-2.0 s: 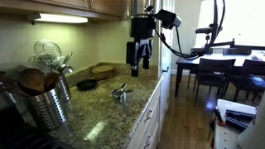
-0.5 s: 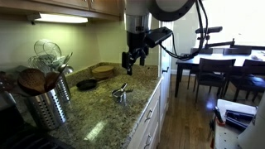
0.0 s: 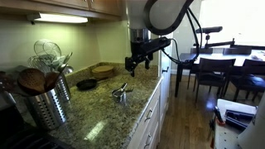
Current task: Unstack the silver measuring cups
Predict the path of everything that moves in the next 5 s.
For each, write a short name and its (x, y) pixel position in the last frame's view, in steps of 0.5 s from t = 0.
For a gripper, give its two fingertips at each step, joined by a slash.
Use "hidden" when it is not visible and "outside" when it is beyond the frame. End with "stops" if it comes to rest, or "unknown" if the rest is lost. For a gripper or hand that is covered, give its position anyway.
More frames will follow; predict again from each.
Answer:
gripper: (146, 68)/(133, 75) (140, 68)/(125, 71) (129, 72)/(115, 74) (121, 79)/(109, 81) (125, 79)/(113, 82) (129, 79)/(118, 81) (133, 83)/(122, 85) (133, 83)/(123, 84) (132, 83)/(122, 84) (131, 86)/(122, 87) (130, 88)/(124, 89)

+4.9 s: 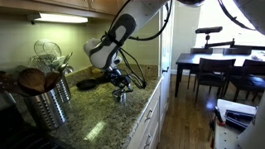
small silver measuring cup: (120, 91) (120, 91) (120, 90) (120, 88) (121, 86) (123, 82) (128, 82) (133, 82) (137, 83) (140, 83) (140, 84)
gripper: (130, 88)/(124, 89) (128, 89)/(126, 89) (127, 89)/(127, 89) (126, 87)/(126, 87) (128, 84)/(127, 84) (130, 79)/(130, 79) (135, 79)/(135, 79) (141, 80)/(141, 80) (145, 80)/(145, 80) (147, 80)/(147, 80) (147, 81)/(147, 81)

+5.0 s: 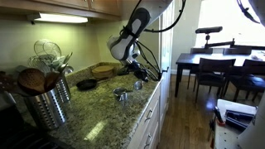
gripper: (147, 81)/(147, 81) (147, 82)/(146, 82) (146, 84)/(145, 84) (146, 84)/(143, 84) (147, 83)/(140, 83) (147, 83)/(139, 84) (146, 82)/(138, 83) (144, 83)/(137, 83) (141, 86)/(134, 85) (141, 87)/(134, 87) (142, 89)/(136, 89)

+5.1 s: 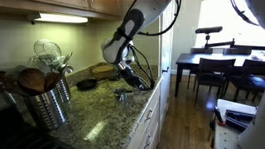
small silver measuring cup: (140, 89) (139, 89) (139, 88) (137, 84) (137, 83) (137, 84) (137, 85) (137, 86) stops
gripper: (142, 90)/(137, 89) (141, 90)/(139, 90) (141, 90)/(139, 90) (140, 85)/(138, 85) (139, 82)/(137, 82) (140, 85)/(138, 84) (140, 85)/(138, 84) (139, 85)/(137, 85) (138, 86)/(135, 85) (139, 85)/(133, 84) (137, 82)/(129, 81)

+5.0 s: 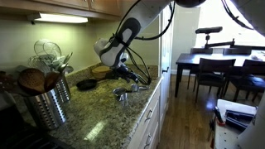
gripper: (137, 82)/(129, 81) (136, 77)/(127, 78) (135, 75)/(127, 75) (132, 76)/(126, 77) (130, 80)/(125, 80) (130, 83)/(126, 82) (130, 83)/(126, 82) (131, 86)/(129, 84) (135, 88)/(135, 83) (135, 86)/(137, 80) (132, 96)/(135, 89)

